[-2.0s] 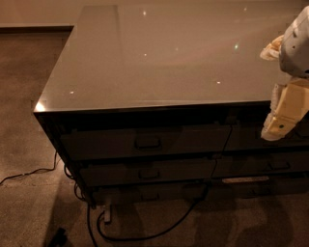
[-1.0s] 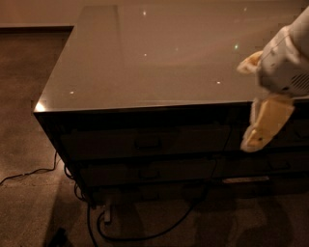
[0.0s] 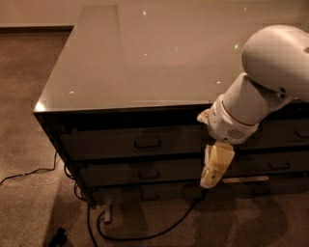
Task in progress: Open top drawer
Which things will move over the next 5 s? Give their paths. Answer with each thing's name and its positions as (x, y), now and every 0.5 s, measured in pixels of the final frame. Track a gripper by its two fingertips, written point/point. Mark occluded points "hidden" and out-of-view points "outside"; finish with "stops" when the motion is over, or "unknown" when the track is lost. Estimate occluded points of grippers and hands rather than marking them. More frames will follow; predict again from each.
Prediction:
robot gripper with yellow fingers: (198, 119)/(204, 186) (191, 120)/(196, 183) (180, 122)/(182, 181) (173, 123)/(172, 180) (168, 119)/(167, 174) (164, 115)/(162, 171) (160, 115)/(157, 170) (160, 117)/(156, 169) (163, 120)/(159, 170) (168, 123)/(163, 169) (171, 127)/(166, 165)

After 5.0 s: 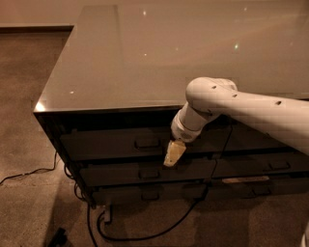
robot gripper with yellow fingers: (171, 127)/(166, 165) (169, 147)/(168, 164) (170, 170)/(172, 177) (169, 167)/(170, 174) (166, 157)/(167, 164) (163, 137)/(165, 170) (161, 118)/(163, 175) (159, 121)/(160, 175) (160, 123)/(159, 174) (161, 128)/(160, 172) (160, 137)/(159, 166)

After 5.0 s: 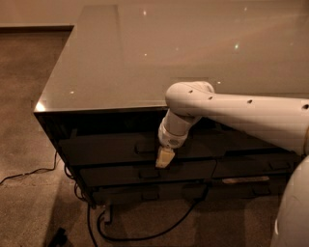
gray drawer with metal handle: (146, 145) (147, 151) (147, 159) (148, 162) (148, 163) (148, 163) (148, 161) (148, 160) (148, 161) (148, 166) (149, 171)
green snack bag: (142, 117) (142, 123) (141, 133) (141, 137) (141, 138) (141, 138) (141, 136) (141, 134) (141, 135) (142, 141) (142, 146)
robot gripper with yellow fingers: (160, 137)/(159, 166) (160, 149)/(160, 162) (160, 155)/(162, 171) (161, 162)/(163, 178) (162, 163)/(164, 179) (162, 163)/(164, 179) (162, 159)/(163, 180) (166, 152)/(166, 203) (168, 157)/(170, 219) (170, 167)/(173, 224) (172, 181)/(175, 223)

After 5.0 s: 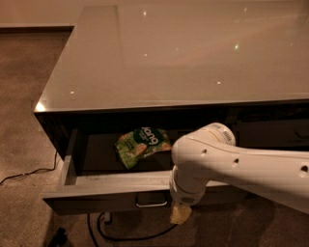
gray drawer with metal handle: (149, 171) (150, 183) (151, 187) stops
green snack bag: (142, 146) (143, 159) (144, 164) stops
robot gripper with yellow fingers: (172, 181)/(175, 223) (176, 209)/(180, 224) (177, 215)/(181, 231) (178, 215)/(182, 231) (179, 216)/(182, 232) (179, 206)/(183, 236) (180, 179)/(183, 245) (180, 170)/(184, 236) (180, 161)/(185, 224) (179, 169)/(187, 220) (179, 177)/(190, 216)

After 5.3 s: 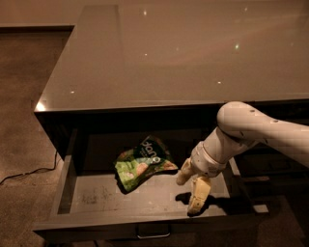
gray drawer with metal handle: (151, 187) (150, 185) (150, 182) (150, 180) (150, 178) (150, 178) (150, 178) (150, 179) (150, 181) (150, 183) (150, 186)
green snack bag: (144, 163) (143, 161) (143, 158) (143, 156) (143, 154) (143, 154) (143, 154) (143, 155) (143, 157) (143, 159) (144, 162)
robot gripper with yellow fingers: (179, 183)/(191, 213) (181, 185)/(190, 209) (182, 185)/(188, 205) (183, 184)/(187, 198) (186, 181)/(189, 187) (187, 180)/(190, 185) (183, 179)/(186, 185) (176, 183)/(180, 188) (173, 191)/(178, 194) (174, 198)/(179, 199) (179, 202)/(185, 204)

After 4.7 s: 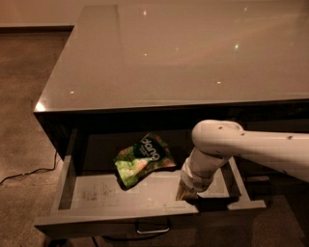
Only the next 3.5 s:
gray drawer with metal handle: (150, 184) (151, 187) (151, 188) (151, 192) (152, 194) stops
green snack bag: (143, 160) (144, 164) (144, 165) (144, 170) (144, 172) stops
robot gripper with yellow fingers: (177, 199)/(182, 200) (180, 204)/(186, 205) (188, 206)/(194, 207) (190, 212)/(195, 213) (192, 214)/(197, 216) (194, 213)/(199, 217) stops

